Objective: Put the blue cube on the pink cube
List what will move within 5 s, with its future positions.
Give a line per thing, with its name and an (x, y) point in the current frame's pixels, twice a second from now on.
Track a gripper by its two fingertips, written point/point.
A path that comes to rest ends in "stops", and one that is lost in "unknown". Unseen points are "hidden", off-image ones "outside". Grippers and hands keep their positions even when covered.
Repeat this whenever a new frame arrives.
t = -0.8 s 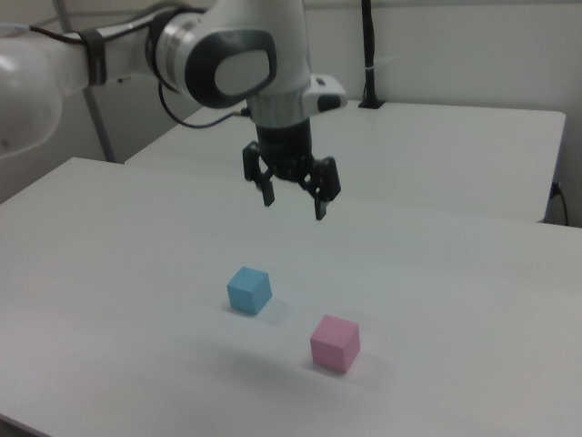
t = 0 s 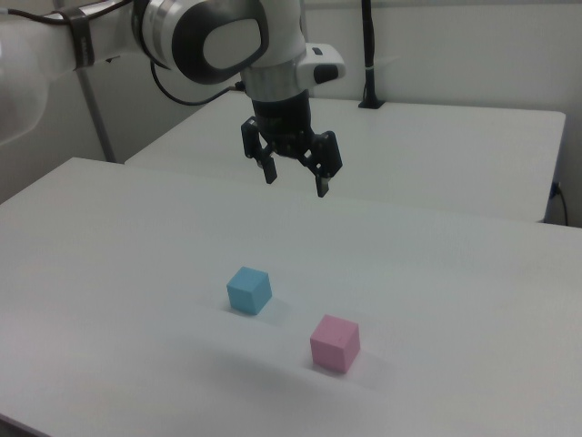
blue cube: (249, 290) (249, 290) (249, 290) (249, 290) (249, 290) (258, 288) (283, 281) (310, 291) (337, 317) stops
gripper: (321, 193)/(273, 182) (295, 188)/(249, 173) (261, 179)/(214, 170) (251, 230)/(206, 222) (263, 278)/(224, 269) (254, 296)/(225, 289) (278, 276)/(252, 270) (333, 300)/(303, 294) (352, 324)/(321, 318) (350, 328)/(318, 321) (358, 320)/(316, 304)

